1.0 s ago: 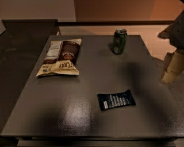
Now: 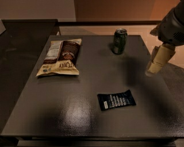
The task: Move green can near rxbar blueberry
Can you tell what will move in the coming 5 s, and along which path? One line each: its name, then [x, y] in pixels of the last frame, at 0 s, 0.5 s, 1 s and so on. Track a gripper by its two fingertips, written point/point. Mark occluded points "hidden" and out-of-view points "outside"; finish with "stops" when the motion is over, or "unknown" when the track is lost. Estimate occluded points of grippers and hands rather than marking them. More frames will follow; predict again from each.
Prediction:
green soda can: [120, 41] [120, 41] [120, 41] [120, 41] [120, 41] [120, 41] [120, 39] [120, 40] [122, 42] [125, 49] [124, 57]
robot gripper with beige fingers: [149, 75]/[151, 33] [141, 66]/[147, 29] [133, 58]/[145, 27] [126, 53]/[140, 27] [120, 47]/[135, 26] [117, 44]/[130, 27] [116, 39]/[122, 32] [117, 40]/[123, 33] [120, 43]/[125, 35] [123, 50]/[127, 40] [122, 59]/[126, 48]

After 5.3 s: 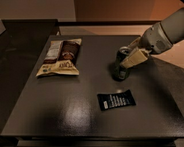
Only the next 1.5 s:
green soda can: [123, 63] [122, 68] [121, 71] [121, 71]
robot gripper with beige fingers: [122, 65]/[125, 53] [121, 70]/[124, 57] [120, 73]/[123, 60] [120, 74]/[123, 60]

